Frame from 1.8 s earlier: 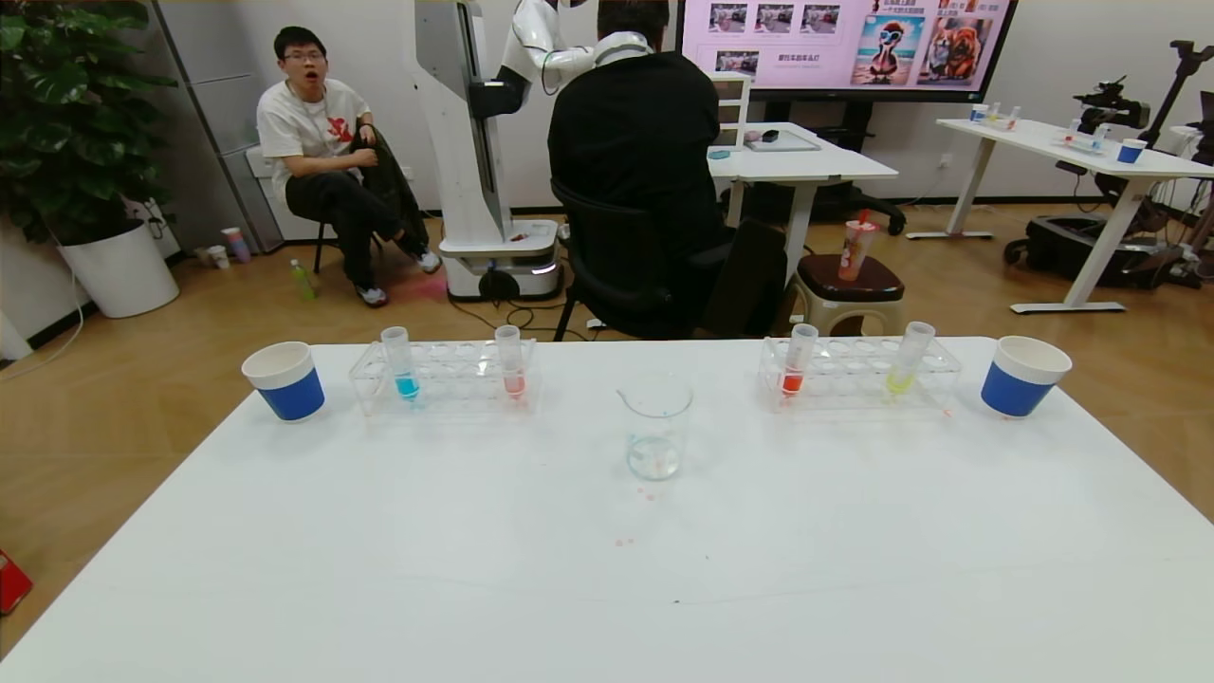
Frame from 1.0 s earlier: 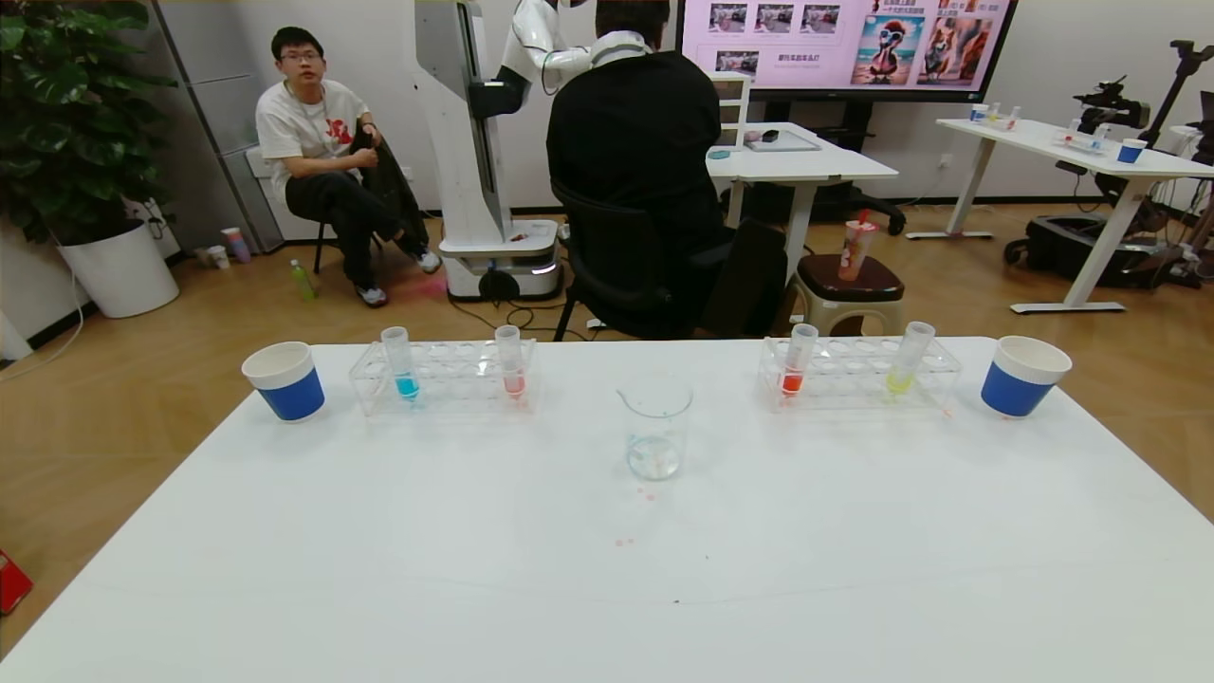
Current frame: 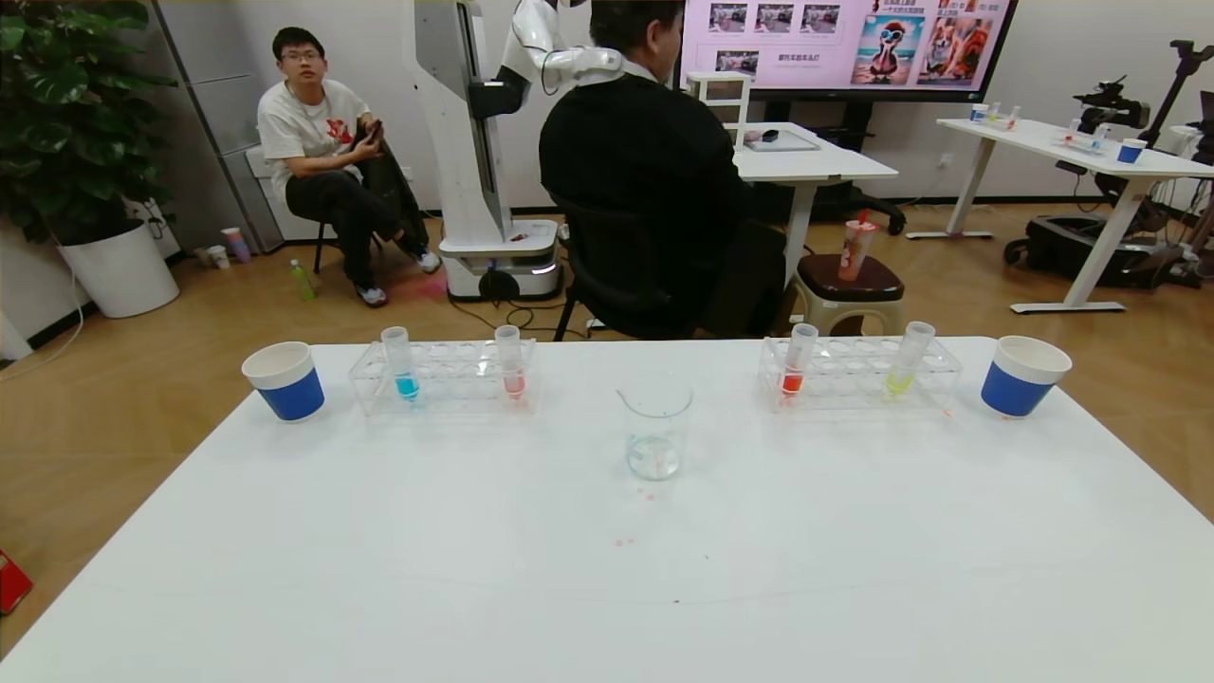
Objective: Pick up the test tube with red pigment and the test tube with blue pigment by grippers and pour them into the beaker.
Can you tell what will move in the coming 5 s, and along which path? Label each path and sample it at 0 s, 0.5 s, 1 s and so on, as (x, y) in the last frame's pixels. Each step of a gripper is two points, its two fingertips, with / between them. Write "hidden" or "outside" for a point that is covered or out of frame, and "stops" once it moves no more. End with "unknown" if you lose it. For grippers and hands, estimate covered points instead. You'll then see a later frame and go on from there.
test tube with red pigment: (799, 362) (799, 362) (799, 362) (799, 362) (799, 362) (799, 362) (799, 362) (799, 362) (800, 357) (809, 328) (801, 304)
robot's right gripper: outside (1141, 295)/outside (929, 299)/(1030, 293) (833, 328)/(921, 322) (789, 341)/(868, 337) (770, 334)/(843, 332) (765, 326)/(834, 324) (792, 325)/(809, 324) (792, 321)/(811, 321) (803, 287)/(823, 286) (799, 248)/(819, 245)

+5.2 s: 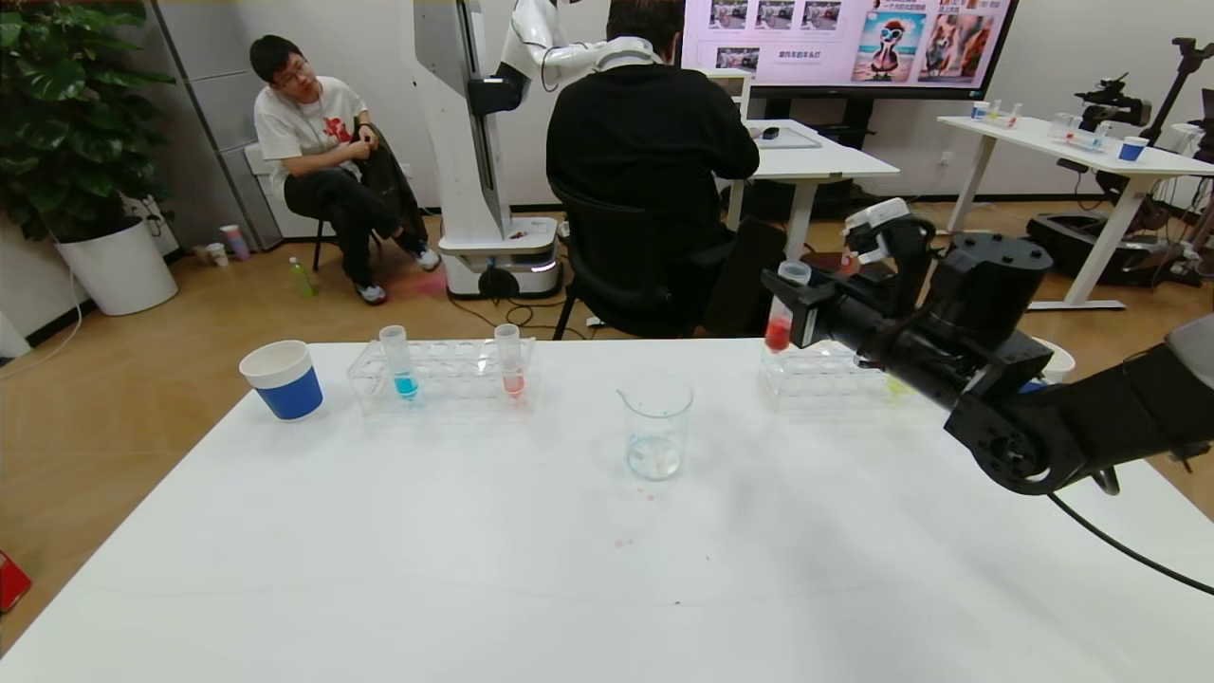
test tube with red pigment: (785, 307) (732, 320) (706, 317) (699, 317) (690, 321) (685, 324) (691, 320) (694, 315) (690, 313) stops
robot's right gripper: (770, 264)/(789, 258) (705, 288)/(722, 271) (673, 303)/(687, 280) (666, 308)/(678, 285) (655, 320)/(664, 298) (655, 329)/(663, 307) (665, 326)/(671, 305) (664, 320)/(669, 301) (660, 326)/(664, 308) (657, 330)/(659, 315) (652, 319)/(657, 300)

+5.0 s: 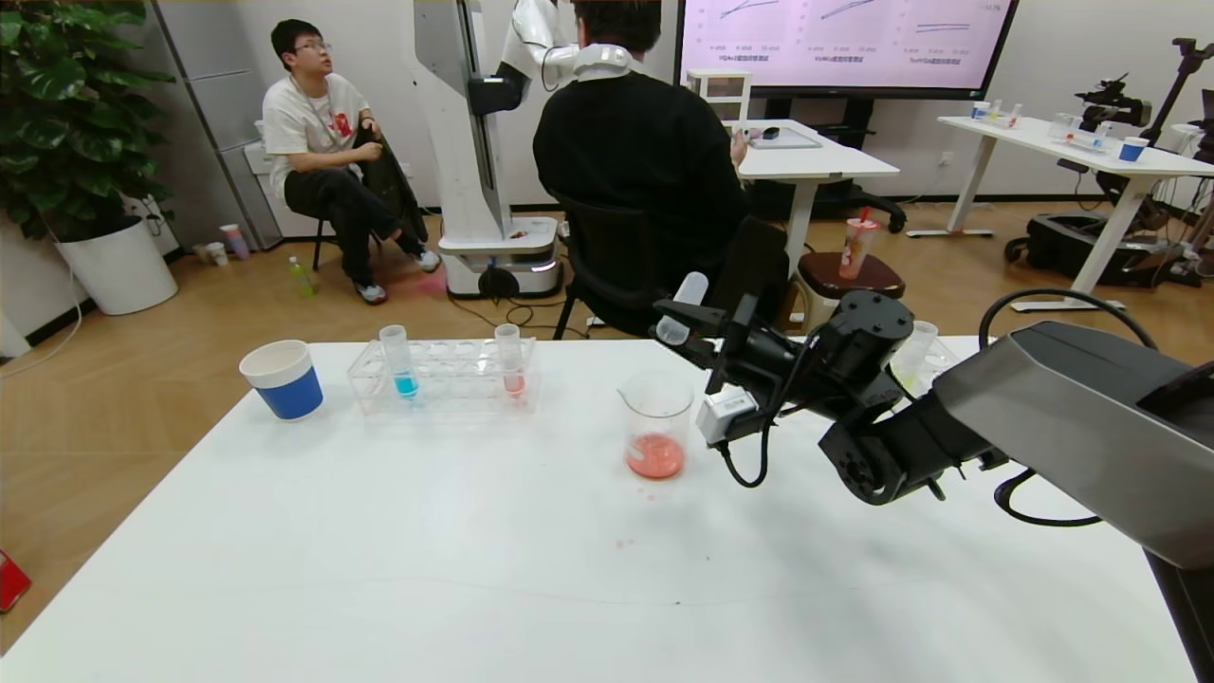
test tube with red pigment: (683, 307) (696, 273) (719, 270) (791, 275) (875, 280) (961, 285) (1047, 289) (1057, 307) (1040, 330) (1027, 349) (1024, 360)
robot's right gripper: (652, 319)/(657, 300) (668, 242)/(686, 223) (701, 219)/(725, 213) (770, 236)/(795, 233) (901, 196)/(928, 195) (1062, 185)/(1092, 186) (1077, 225)/(1104, 227) (1057, 261)/(1082, 264) (1037, 297)/(1060, 301) (1031, 308)/(1054, 312) (1002, 308)/(1086, 323)

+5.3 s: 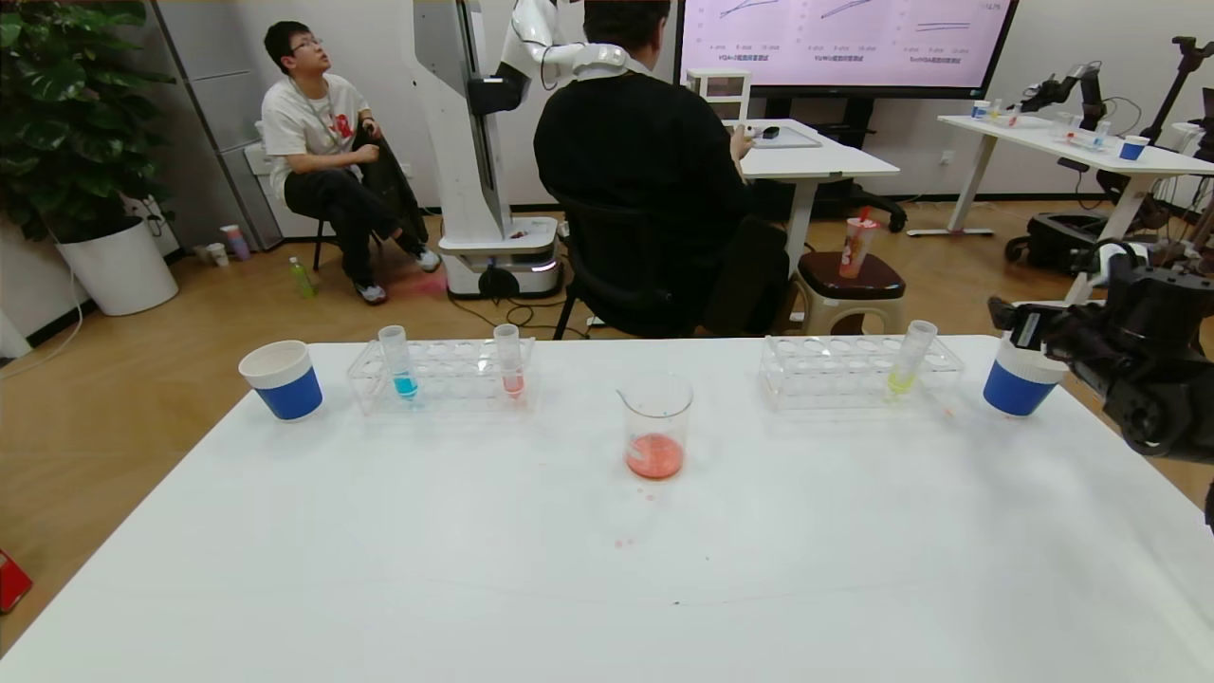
robot's left gripper: outside outside outside outside outside outside outside outside outside outside outside/(148, 402)
robot's right gripper: (997, 294)/(1081, 307) (949, 233)/(1036, 241) (1029, 159)/(1138, 169) outside outside outside outside stops

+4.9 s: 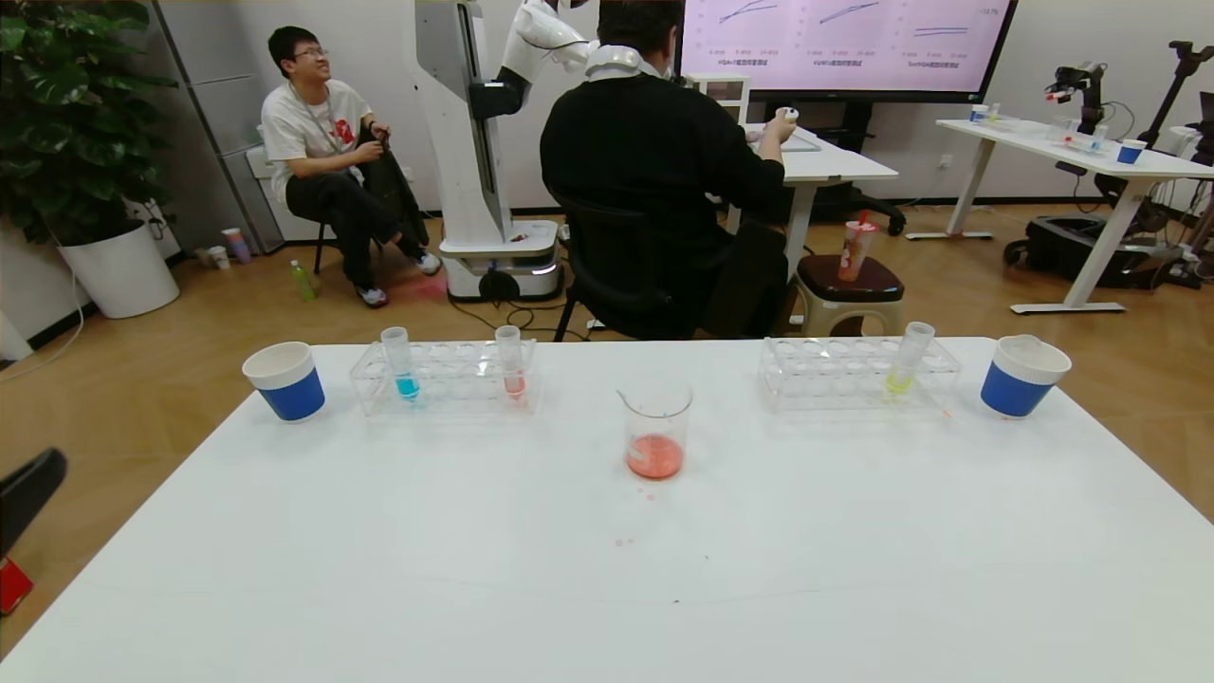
test tube with blue pigment: (400, 366) (400, 366) (400, 366) (400, 366) (400, 366) (400, 366) (400, 365) (398, 363) (381, 317) (411, 276) (499, 264)
robot's left gripper: outside/(79, 468) (180, 322)/(299, 333) (293, 344)/(382, 347) (326, 377)/(406, 379) (349, 347)/(423, 347) (361, 336)/(431, 335) (382, 333)/(417, 333) (391, 330)/(411, 330) (379, 292)/(400, 292) (381, 237)/(404, 237) (520, 223)/(540, 229)

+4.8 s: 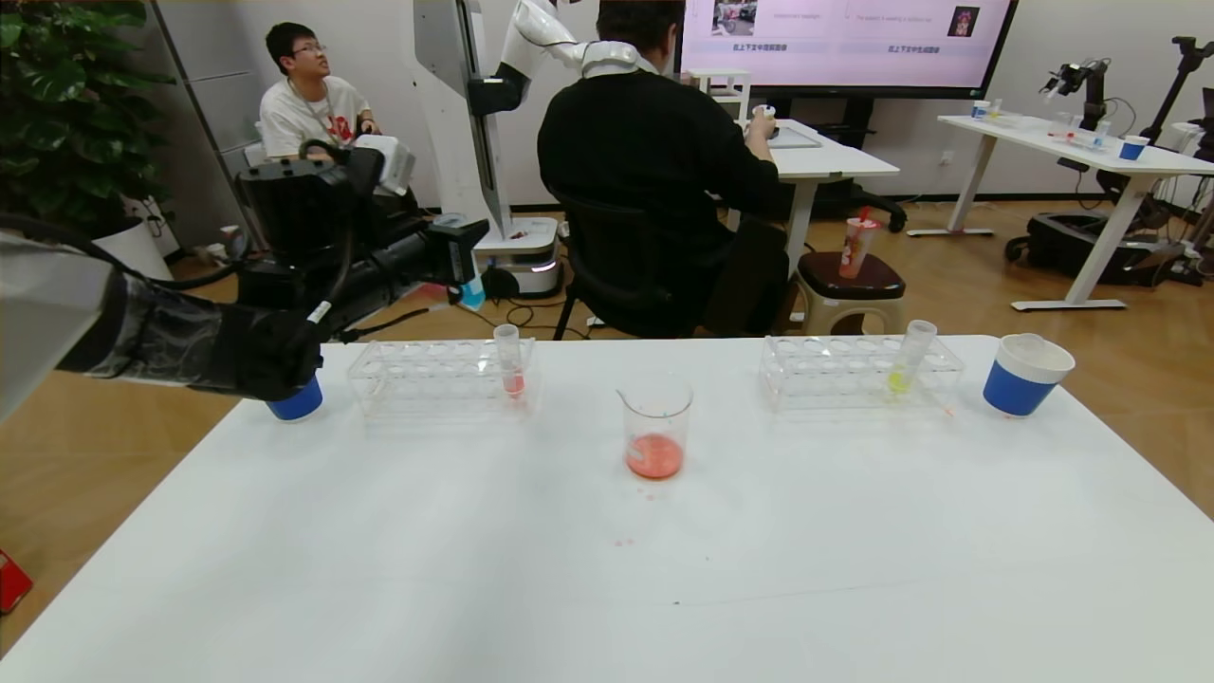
test tube with blue pigment: (461, 262) (557, 267) (594, 277) (615, 290) (636, 304) (641, 310) stops
robot's left gripper: (462, 220)/(482, 223) (580, 225)/(600, 237) (624, 237)/(641, 256) (669, 257)/(680, 281) (684, 274)/(692, 299) (685, 295)/(689, 319) (682, 300)/(685, 322) stops

